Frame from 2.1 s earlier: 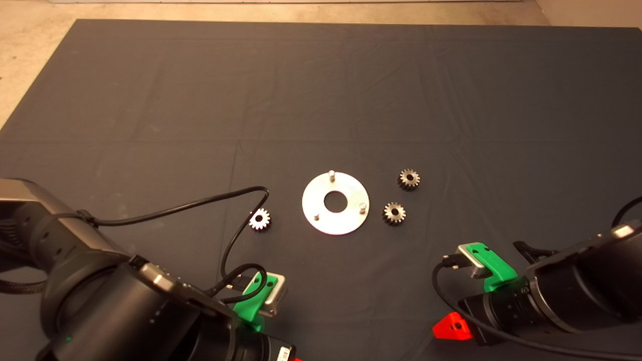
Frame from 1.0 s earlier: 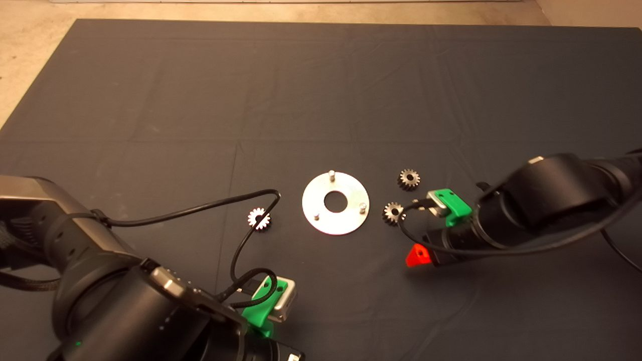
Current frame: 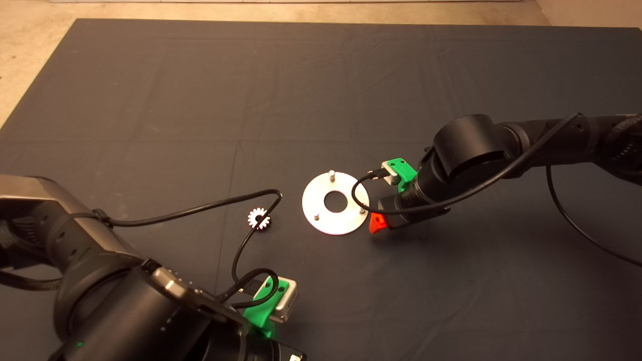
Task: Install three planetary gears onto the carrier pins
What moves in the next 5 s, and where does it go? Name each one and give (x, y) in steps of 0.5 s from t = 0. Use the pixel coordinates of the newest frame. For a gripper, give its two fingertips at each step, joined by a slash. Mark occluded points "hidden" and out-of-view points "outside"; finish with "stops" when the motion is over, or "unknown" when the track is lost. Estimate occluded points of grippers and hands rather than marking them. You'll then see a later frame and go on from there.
robot's right gripper: (375, 231)/(416, 219) (376, 225)/(416, 214) (377, 223)/(416, 211) (379, 219)/(413, 208) (380, 219)/(410, 210) (382, 219)/(406, 211) (385, 218)/(404, 212) stops

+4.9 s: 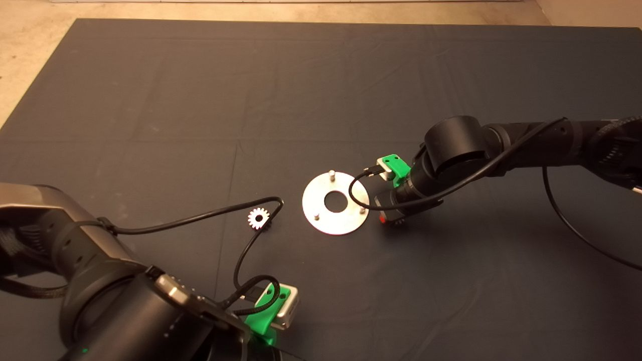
small steel gear: (394, 215) (394, 205) (392, 203) hidden hidden hidden (368, 202) (359, 203) stops
robot's right gripper: (386, 219)/(400, 214) (386, 208)/(400, 203) (383, 204)/(397, 199) (374, 205)/(389, 198) (363, 206)/(378, 199) (362, 206)/(376, 199) (360, 200)/(375, 194) (353, 204)/(367, 198) stops

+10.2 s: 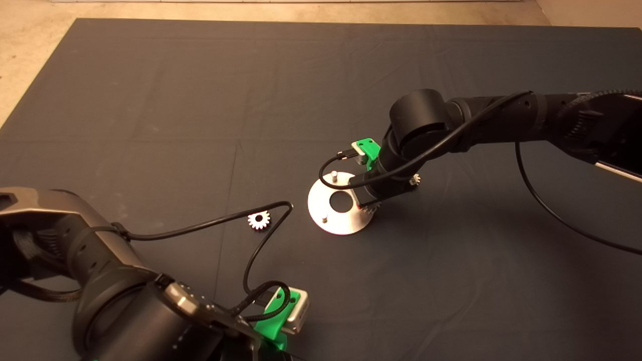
robot's right gripper: (362, 205)/(377, 201) (362, 205)/(377, 201) (361, 206)/(377, 201) (361, 205)/(378, 200) (360, 203)/(381, 197) (379, 180)/(406, 174) (396, 175)/(424, 170) (405, 170)/(434, 167) (410, 176)/(438, 173) (395, 178)/(423, 177) (396, 180)/(423, 178)

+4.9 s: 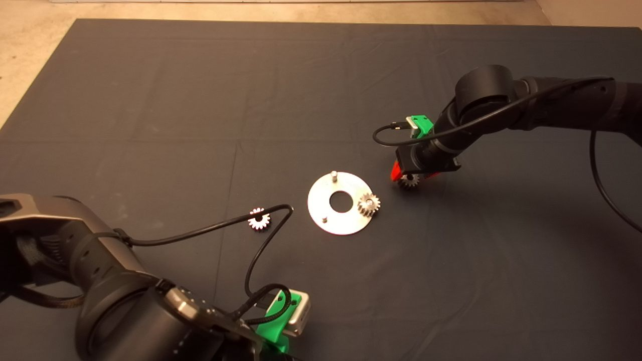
small steel gear: (409, 179) (409, 179) (410, 179) (411, 179) (412, 179) (412, 179) (408, 173) (403, 164) (381, 168) (356, 174) (346, 174)
robot's right gripper: (396, 179)/(423, 177) (397, 185)/(424, 184) (399, 183)/(425, 182) (402, 182)/(422, 181) (402, 181)/(419, 181) (403, 181)/(418, 181) (402, 183)/(416, 183) (397, 165)/(411, 164) (368, 170)/(382, 168) (349, 174)/(363, 171) (339, 173)/(353, 170)

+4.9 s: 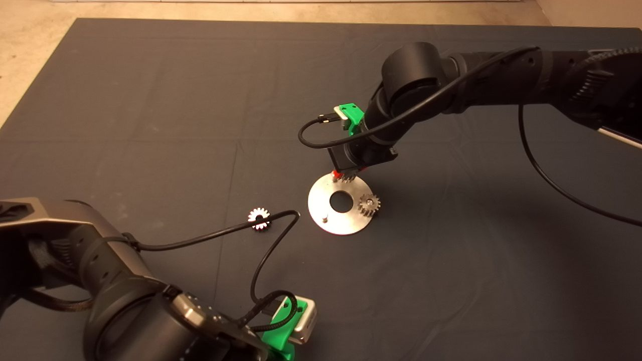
small steel gear: (347, 174) (337, 171) (337, 168) (337, 169) (336, 170) stops
robot's right gripper: (339, 174)/(354, 171) (330, 171)/(344, 168) (329, 168)/(343, 165) (330, 169)/(344, 166) (328, 170)/(342, 167) stops

